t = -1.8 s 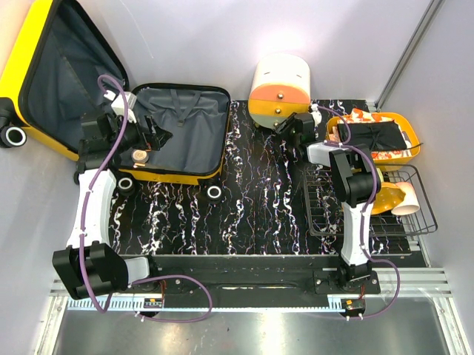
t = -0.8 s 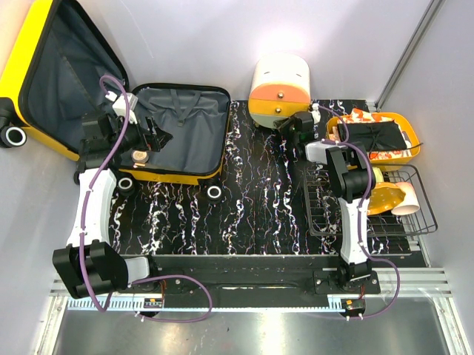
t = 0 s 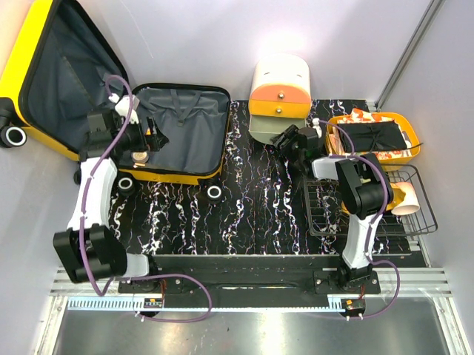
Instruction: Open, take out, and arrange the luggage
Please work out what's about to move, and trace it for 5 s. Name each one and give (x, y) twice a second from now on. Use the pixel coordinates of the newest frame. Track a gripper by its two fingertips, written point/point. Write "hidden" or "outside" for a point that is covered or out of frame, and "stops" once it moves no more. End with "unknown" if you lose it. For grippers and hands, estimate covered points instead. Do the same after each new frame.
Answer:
orange tube with white cap: (150, 138) (150, 138) (150, 138) (150, 133) (150, 123) (161, 114) (178, 107) (194, 99) (234, 100) (269, 119) (273, 132)
robot's left gripper: (145, 141)/(167, 140) (137, 137)/(159, 136) (140, 136)/(157, 137) (143, 140)/(156, 141) (151, 136)/(154, 137) (163, 96)/(167, 96) (196, 101)/(198, 99) (200, 97)/(203, 95) (186, 104)/(201, 93) (181, 118)/(197, 108) (176, 119)/(192, 110)
robot's right gripper: (271, 139)/(281, 150) (265, 141)/(282, 146) (268, 138)/(286, 131) (267, 142)/(284, 134) (263, 136)/(279, 128) (243, 116)/(257, 112) (200, 123)/(214, 115) (206, 113)/(207, 113) (242, 115)/(242, 115) (282, 126)/(282, 126) (280, 134)/(287, 122)

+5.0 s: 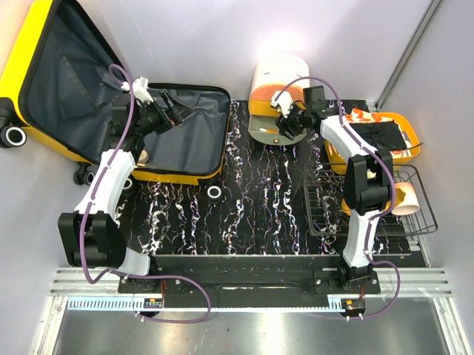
robot's left gripper: (176, 120)/(192, 110) (174, 121)/(191, 112) (161, 123)/(178, 114) (161, 127)/(178, 118) (161, 126)/(178, 118) (161, 127)/(178, 119) (159, 130)/(177, 121) (157, 131)/(175, 122) (157, 133)/(175, 124) (159, 141)/(176, 131) (152, 140)/(173, 135)
robot's right gripper: (280, 134)/(287, 122) (277, 139)/(281, 132) (273, 136)/(277, 132) (274, 125)/(278, 121) (276, 118)/(287, 113) (275, 116)/(285, 121) (273, 112)/(281, 117) (274, 107)/(280, 113) (277, 112)/(277, 112) (277, 127)/(278, 128) (271, 130)/(284, 139)

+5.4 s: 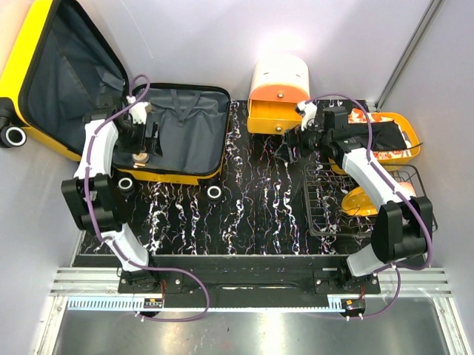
frosted bottle with gold cap: (140, 163) hidden hidden (177, 150) (181, 153) (183, 149) (185, 146) (190, 144) (215, 151) (227, 155) (230, 158)
robot's left gripper: (140, 154)/(161, 156) (139, 168)/(157, 172) (151, 169)/(165, 173) (157, 155)/(174, 158) (174, 140)/(188, 144) (177, 149)/(188, 152) (182, 152)/(191, 153) (192, 130)/(200, 130) (225, 147)/(230, 144) (237, 151)/(241, 145) (239, 156)/(243, 150)
robot's right gripper: (275, 154)/(291, 144) (277, 169)/(289, 155) (280, 165)/(292, 151) (278, 162)/(290, 147) (275, 149)/(287, 133) (274, 145)/(286, 130) (271, 140)/(281, 123) (264, 123)/(273, 98) (237, 146)/(235, 120) (231, 157)/(228, 138) (234, 161)/(229, 146)

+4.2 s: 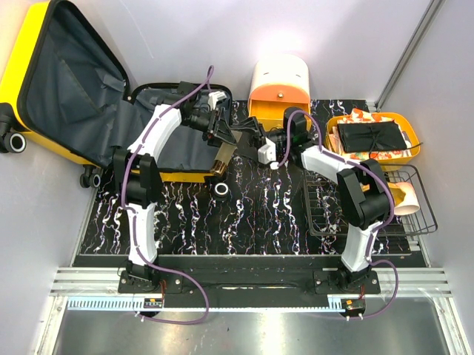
frosted bottle with gold cap: (226, 154) (229, 156) (231, 159) (233, 161) (235, 159) (239, 156) (259, 117) (267, 108) stops
robot's left gripper: (233, 148)/(238, 144) (238, 154)/(242, 148) (242, 156)/(245, 150) (243, 158)/(246, 151) (242, 157)/(246, 149) (240, 159)/(246, 146) (207, 127)/(217, 118) (204, 122)/(215, 115) (201, 121)/(211, 113) (198, 120)/(209, 112) (196, 119)/(206, 112)
robot's right gripper: (232, 152)/(229, 130) (231, 160)/(227, 144) (237, 161)/(231, 146) (234, 170)/(227, 154) (233, 166)/(229, 153) (233, 164)/(230, 155) (258, 133)/(257, 121) (269, 110)/(270, 98) (275, 113)/(276, 98) (271, 108)/(274, 91) (269, 124)/(273, 116)

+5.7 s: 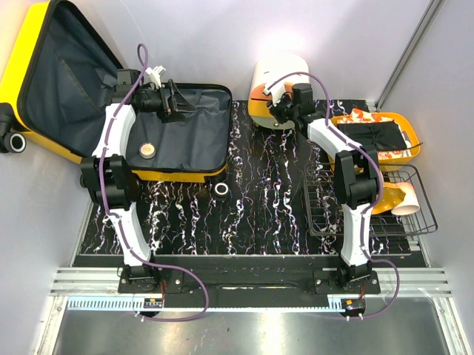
robot's left gripper: (185, 118)/(195, 110) (180, 117)/(192, 111) (178, 116)/(191, 111) (178, 117)/(191, 112) (177, 115)/(190, 109) (177, 115)/(190, 109) (177, 117)/(191, 111) (171, 125)/(187, 120) (137, 140)/(158, 145) (139, 142)/(155, 154) (145, 146)/(155, 156)
robot's right gripper: (271, 112)/(275, 108) (277, 109)/(287, 103) (286, 83)/(295, 87) (282, 94)/(288, 102) (282, 89)/(286, 95) (283, 98)/(284, 100) (283, 104)/(284, 107) (275, 109)/(281, 119) (281, 121)/(296, 123) (283, 117)/(300, 115) (282, 114)/(298, 110)

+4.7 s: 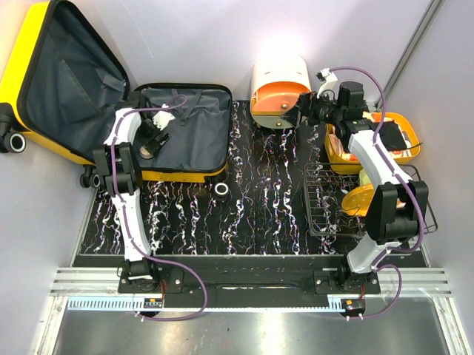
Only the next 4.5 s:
small round cosmetic jar: (147, 151) (148, 152) (174, 124) (199, 96) (209, 94) (213, 96) (217, 98) (217, 98) (217, 98) (234, 87)
robot's left gripper: (142, 143)/(156, 156) (147, 147)/(156, 156) (156, 130)/(168, 136) (195, 92)/(199, 89) (209, 89)/(208, 85) (213, 92)/(212, 88) (216, 93)/(215, 89) (216, 94)/(215, 89) (217, 94)/(216, 90) (198, 94)/(204, 88)
robot's right gripper: (282, 116)/(298, 112) (280, 114)/(295, 109) (274, 109)/(288, 99) (238, 110)/(249, 86) (215, 120)/(224, 92) (214, 109)/(226, 81) (212, 112)/(223, 84) (212, 112)/(222, 85) (213, 110)/(220, 90) (230, 106)/(237, 88)

